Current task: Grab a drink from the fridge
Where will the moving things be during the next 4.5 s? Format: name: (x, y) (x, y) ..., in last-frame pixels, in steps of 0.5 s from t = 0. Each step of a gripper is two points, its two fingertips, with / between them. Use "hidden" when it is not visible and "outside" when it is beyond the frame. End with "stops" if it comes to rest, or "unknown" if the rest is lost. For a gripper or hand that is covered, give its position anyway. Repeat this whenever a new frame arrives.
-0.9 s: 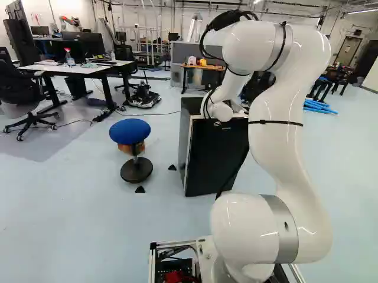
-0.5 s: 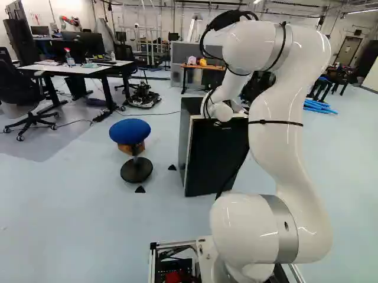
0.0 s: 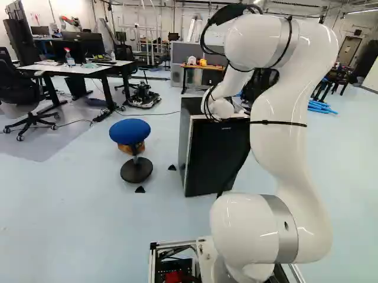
red drink can: hidden hidden hidden hidden hidden hidden (207, 120) (207, 125) (207, 129) (207, 129)
robot's right gripper: (208, 95)/(215, 95) (208, 93)/(215, 94) (207, 93)/(215, 94) (206, 94)/(214, 95) (204, 98)/(212, 98) (202, 105)/(211, 105) (201, 114)/(210, 114) (201, 122)/(210, 122) (200, 127)/(210, 127) (200, 127)/(210, 127)

